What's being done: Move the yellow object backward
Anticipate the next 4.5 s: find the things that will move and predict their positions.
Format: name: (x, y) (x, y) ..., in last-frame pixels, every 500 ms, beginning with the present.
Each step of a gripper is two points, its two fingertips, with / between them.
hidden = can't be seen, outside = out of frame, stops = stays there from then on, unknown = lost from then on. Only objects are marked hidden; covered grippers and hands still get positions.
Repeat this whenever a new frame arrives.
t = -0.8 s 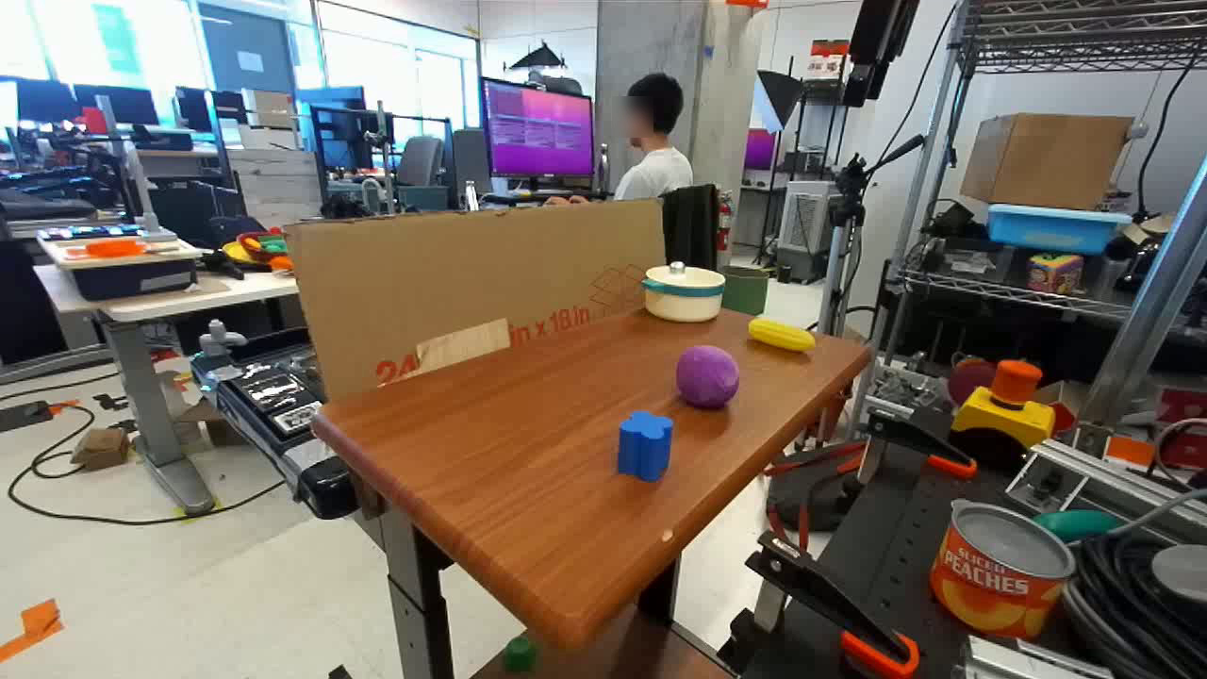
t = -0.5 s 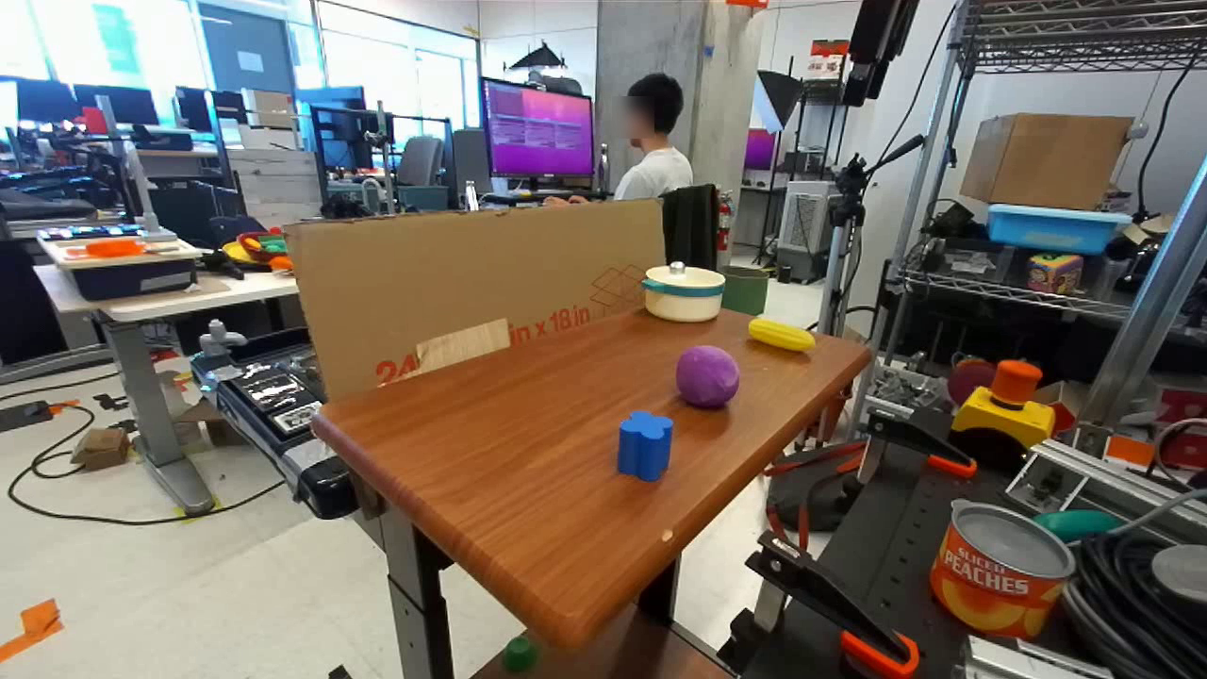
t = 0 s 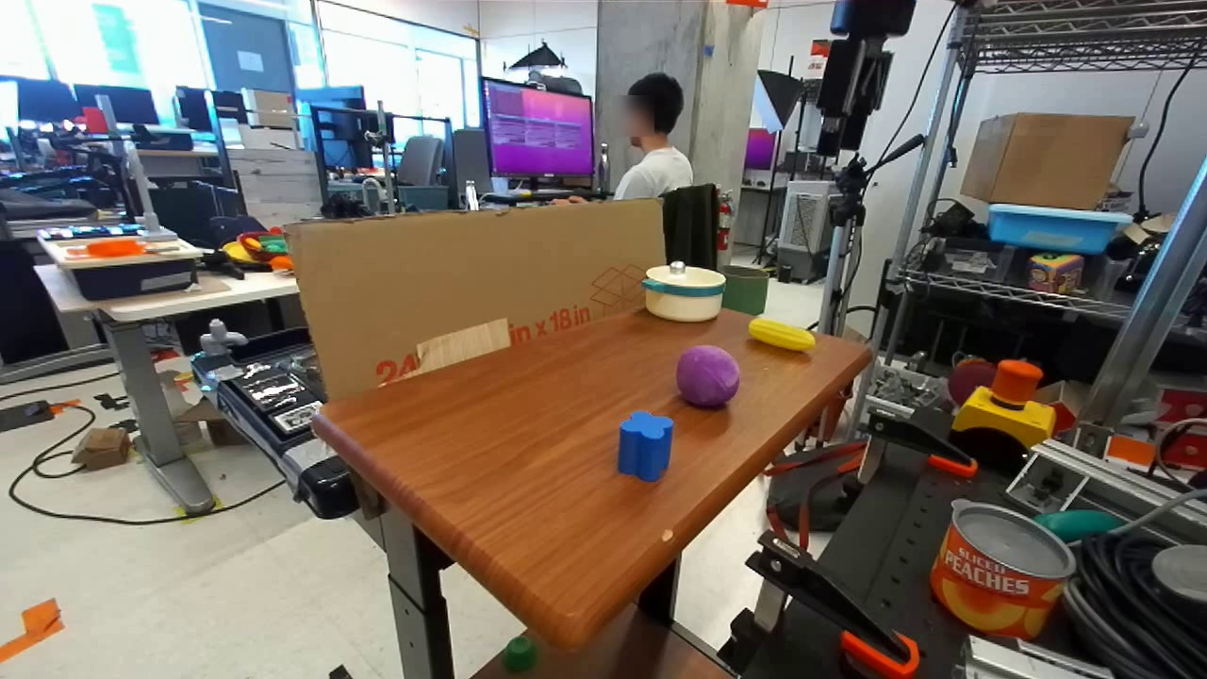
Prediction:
yellow toy corn: (781, 334) (781, 334) (781, 334) (785, 333) (771, 314) (717, 283) (667, 307) (640, 327) stops
gripper: (848, 153)/(827, 159) (807, 255)/(782, 266) (794, 307)/(769, 321) (784, 336)/(766, 346) (774, 321)/(764, 328) (708, 282)/(697, 289) (651, 298)/(639, 306) (632, 332)/(620, 341) (638, 324)/(618, 344) (663, 282)/(646, 304)

